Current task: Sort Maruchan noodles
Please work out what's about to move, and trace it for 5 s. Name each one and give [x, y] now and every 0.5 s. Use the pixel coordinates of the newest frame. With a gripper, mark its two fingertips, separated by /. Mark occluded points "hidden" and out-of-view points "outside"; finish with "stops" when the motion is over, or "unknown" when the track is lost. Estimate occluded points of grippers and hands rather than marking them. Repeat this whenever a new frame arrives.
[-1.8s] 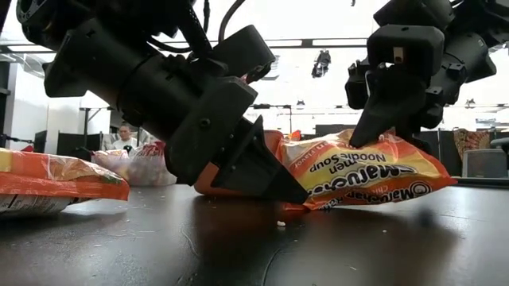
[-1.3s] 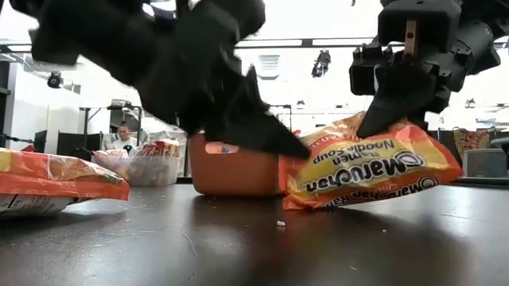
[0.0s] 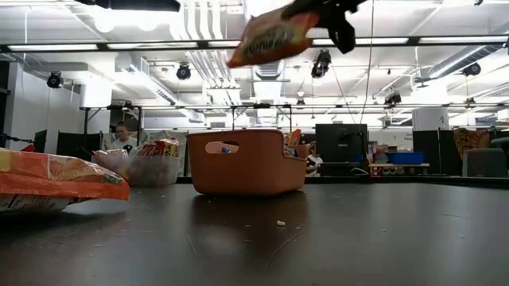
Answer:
orange Maruchan ramen packet: [273, 37] [270, 106] [268, 139] hidden hidden hidden hidden hidden hidden hidden hidden
left gripper: [178, 10]/[180, 6] [165, 3]/[167, 0] [165, 5]/[167, 1] [167, 7]/[168, 2] [168, 9]/[169, 4] [169, 13]/[171, 8] [170, 27]/[173, 23] [120, 65]/[124, 62] [94, 98]/[99, 95] [79, 134]/[93, 133] [63, 172]/[88, 172]
right gripper: [282, 16]/[293, 30] [268, 91]/[276, 100] [262, 127]/[272, 131] [265, 127]/[275, 131] [268, 126]/[278, 131] [270, 114]/[280, 119] [270, 56]/[278, 65] [298, 15]/[297, 26] [304, 9]/[301, 21] [304, 7]/[301, 18] [305, 4]/[301, 16]

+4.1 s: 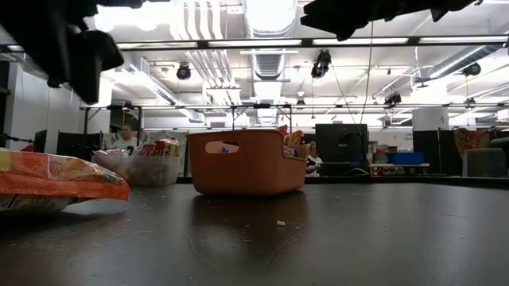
orange Maruchan ramen packet: [41, 182] [42, 186] [43, 190] [56, 182] [73, 173] [85, 162] [89, 149] [107, 156] [121, 179] [123, 180] [129, 182]
left gripper: [91, 104]/[96, 102] [76, 142]/[92, 141] [60, 180]/[87, 180] [91, 171]/[104, 172] [117, 156]/[122, 155] [124, 137]/[129, 132] [118, 119]/[124, 114] [123, 102]/[128, 95] [123, 108]/[128, 103] [116, 139]/[121, 134] [123, 153]/[128, 149]
right gripper: [304, 9]/[301, 21] [305, 6]/[301, 18] [305, 3]/[301, 15] [305, 3]/[301, 16] [290, 8]/[287, 21] [249, 25]/[250, 40] [218, 43]/[221, 61] [213, 46]/[217, 69] [227, 60]/[231, 79] [266, 80]/[270, 95] [308, 90]/[311, 99]

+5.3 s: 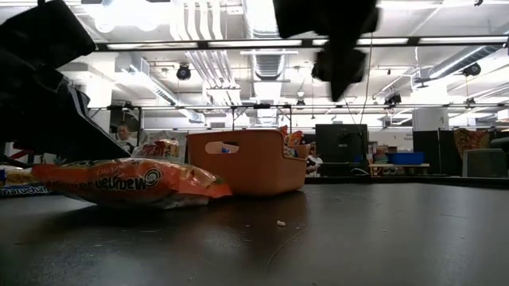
orange Maruchan ramen packet: [132, 183] [143, 185] [154, 188] [154, 188] [171, 178] [171, 178] [173, 177] [174, 177] [175, 174] [176, 172] [170, 146]
left gripper: [127, 162]/[132, 157] [137, 142]/[142, 133] [146, 122]/[152, 110] [111, 151]/[118, 140] [116, 174]/[122, 164] [116, 174]/[122, 164] [118, 174]/[124, 164] [119, 174]/[126, 164] [118, 174]/[125, 165] [117, 175]/[124, 166] outside
right gripper: [333, 97]/[336, 101] [336, 111]/[343, 126] [338, 125]/[350, 152] [300, 138]/[313, 171] [282, 130]/[306, 179] [256, 106]/[285, 164] [228, 112]/[267, 171] [200, 117]/[250, 178] [183, 129]/[232, 183] [184, 141]/[224, 177] [188, 114]/[218, 142]

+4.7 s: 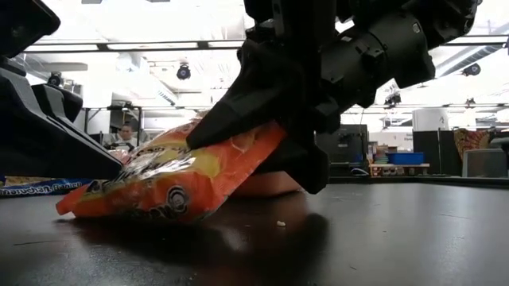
orange Maruchan ramen packet: [177, 172] [166, 128] [169, 82] [225, 51] [255, 113] [254, 137] hidden hidden hidden hidden hidden
right gripper: [188, 145]/[223, 172] [188, 94]/[215, 121] [194, 48]/[214, 71] [228, 37]/[239, 48] [249, 102]/[258, 112] [251, 129]/[261, 135] [248, 136]/[262, 143] [245, 135]/[265, 143] [250, 126]/[269, 133] [261, 102]/[277, 108] [273, 78]/[286, 83]

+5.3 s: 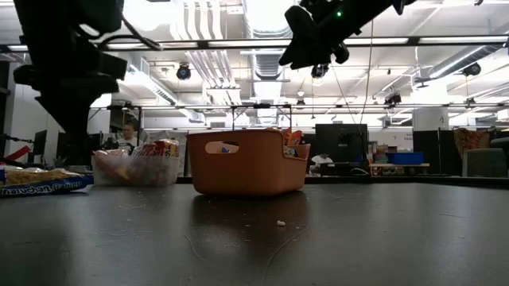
blue Maruchan ramen packet: [38, 182] [38, 182] [38, 182] [48, 182] [60, 183] [72, 184] [93, 184] [87, 185] [101, 186] [115, 187] [123, 186]
left gripper: [80, 155]/[85, 153] [79, 167]/[84, 164] [77, 179]/[82, 176] [83, 171]/[89, 167] [92, 158]/[98, 153] [101, 145]/[107, 138] [99, 174]/[105, 169] [96, 106]/[100, 102] [96, 126]/[101, 121] [96, 145]/[101, 140] [57, 188]/[66, 181]
right gripper: [280, 64]/[291, 68] [280, 64]/[291, 68] [280, 64]/[290, 68] [277, 59]/[287, 65] [272, 53]/[282, 61] [268, 48]/[278, 56] [264, 31]/[274, 41] [297, 29]/[317, 38] [301, 45]/[315, 66] [305, 61]/[314, 93] [279, 131]/[294, 161]

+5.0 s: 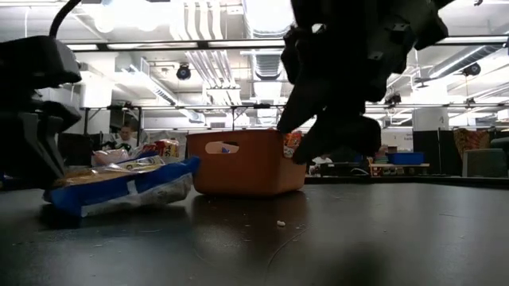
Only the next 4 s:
blue Maruchan ramen packet: [123, 186] [176, 188] [183, 188] [187, 189] [196, 190] [200, 190] [206, 180] [207, 176] [206, 172]
left gripper: [57, 188]/[66, 181] [116, 202]/[123, 193] [136, 192]/[142, 184] [144, 189]/[149, 181] [148, 194]/[153, 187] [156, 172]/[161, 164] [161, 189]/[167, 181] [163, 197]/[169, 190] [163, 175]/[168, 168]
right gripper: [279, 131]/[294, 161] [271, 142]/[288, 167] [266, 143]/[284, 165] [288, 143]/[305, 163] [326, 144]/[341, 162] [340, 118]/[361, 157] [263, 127]/[296, 171] [219, 139]/[256, 176] [218, 142]/[246, 168]

